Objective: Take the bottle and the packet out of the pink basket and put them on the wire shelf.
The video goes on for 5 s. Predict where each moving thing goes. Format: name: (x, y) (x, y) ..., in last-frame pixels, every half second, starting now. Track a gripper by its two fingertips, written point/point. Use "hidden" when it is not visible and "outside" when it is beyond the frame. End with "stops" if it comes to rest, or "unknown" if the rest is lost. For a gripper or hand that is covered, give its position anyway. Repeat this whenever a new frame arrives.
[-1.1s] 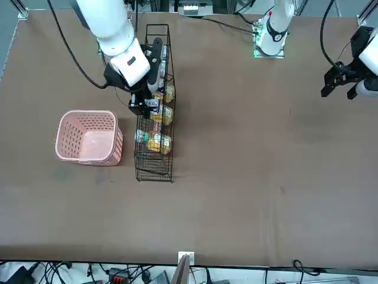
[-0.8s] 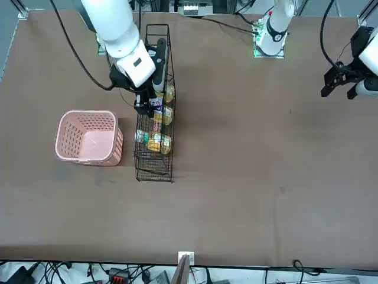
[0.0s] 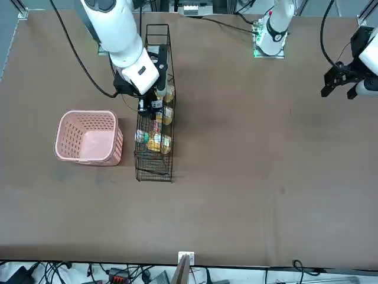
left gripper: (152, 118)/(154, 98) (152, 117)/(154, 97) (152, 117)/(154, 97) (150, 120)/(156, 93) (142, 118)/(149, 90) (122, 111)/(132, 85) (83, 107)/(100, 82) (43, 106)/(66, 88) (34, 102)/(59, 93) (32, 100)/(58, 99) (30, 98)/(56, 99)

